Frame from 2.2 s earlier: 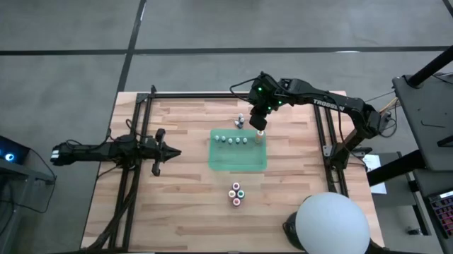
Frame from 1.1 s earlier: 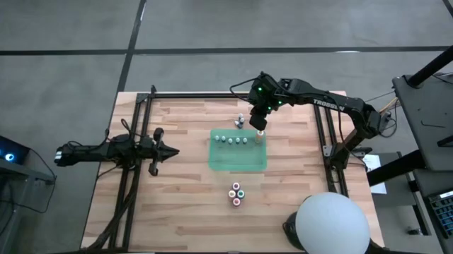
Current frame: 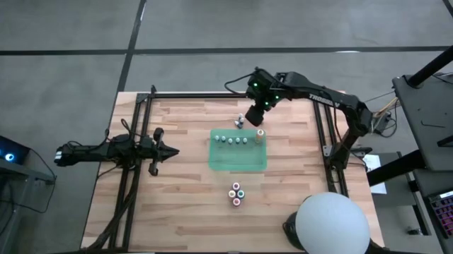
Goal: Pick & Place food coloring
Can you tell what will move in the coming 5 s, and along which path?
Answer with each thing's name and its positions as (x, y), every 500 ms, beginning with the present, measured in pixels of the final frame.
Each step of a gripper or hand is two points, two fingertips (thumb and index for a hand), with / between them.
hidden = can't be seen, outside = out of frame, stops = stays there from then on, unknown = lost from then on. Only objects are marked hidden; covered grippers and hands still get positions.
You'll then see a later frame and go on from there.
robot's right gripper: (250, 114)/(253, 109) (249, 115)/(255, 110) (255, 120)/(262, 115) (255, 121)/(262, 117) (258, 122)/(265, 118) (256, 120)/(264, 116) (258, 121)/(266, 118) (257, 123)/(264, 119) (258, 122)/(264, 120) (261, 121)/(262, 120) (261, 118)/(263, 117)

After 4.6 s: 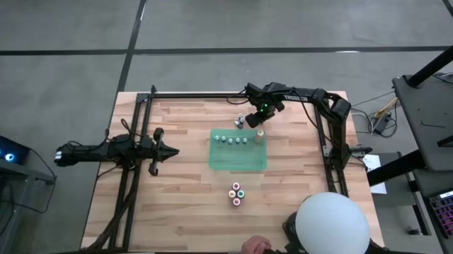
robot's right gripper: (260, 121)/(262, 120) (262, 117)/(264, 116) (260, 115)/(261, 114) (256, 117)/(257, 116) (253, 126)/(253, 124) (252, 133)/(252, 131) (250, 135)/(250, 133) (250, 138)/(250, 136) (249, 140)/(249, 138) stops

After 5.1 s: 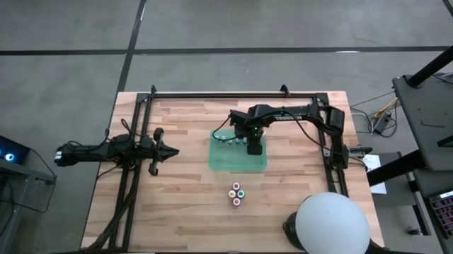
robot's right gripper: (251, 142)/(251, 140) (251, 141)/(251, 139) (250, 141)/(250, 139) (251, 142)/(251, 138) (251, 142)/(251, 137) (250, 139)/(250, 134) (246, 130)/(247, 125) (245, 117)/(247, 111) (246, 120)/(247, 115) (248, 110)/(252, 108) (250, 108)/(255, 109)

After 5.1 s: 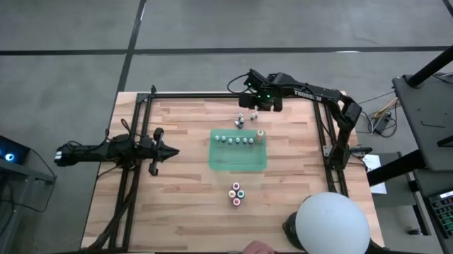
human hand: outside outside outside (273, 253)/(282, 250) (271, 253)/(280, 248) (265, 248)/(273, 243) stops
robot's right gripper: (250, 109)/(256, 109) (253, 107)/(259, 110) (256, 110)/(262, 113) (254, 104)/(259, 108) (254, 103)/(261, 110) (250, 104)/(257, 111) (250, 109)/(258, 115) (253, 111)/(260, 117) (253, 113)/(260, 118) (255, 114)/(260, 118) (257, 116)/(259, 118)

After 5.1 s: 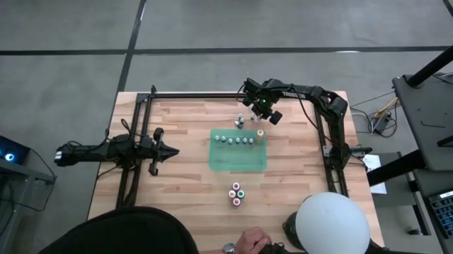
robot's right gripper: (257, 116)/(259, 117) (257, 114)/(259, 115) (257, 106)/(260, 106) (256, 105)/(258, 105) (264, 114)/(266, 112) (261, 131)/(262, 129) (256, 147)/(258, 145) (255, 147)/(258, 146) (257, 150)/(259, 148) (252, 150)/(254, 149) (245, 150)/(247, 148)

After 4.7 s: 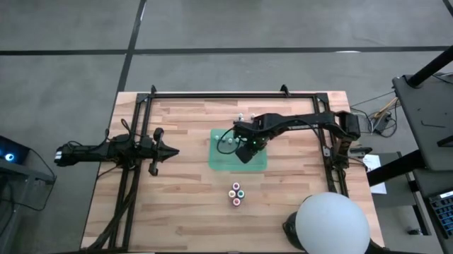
robot's right gripper: (250, 151)/(252, 150) (245, 149)/(246, 147) (238, 147)/(239, 144) (239, 145)/(239, 142) (239, 146)/(238, 144) (237, 148)/(237, 146) (232, 147)/(232, 144) (228, 148)/(228, 145) stops

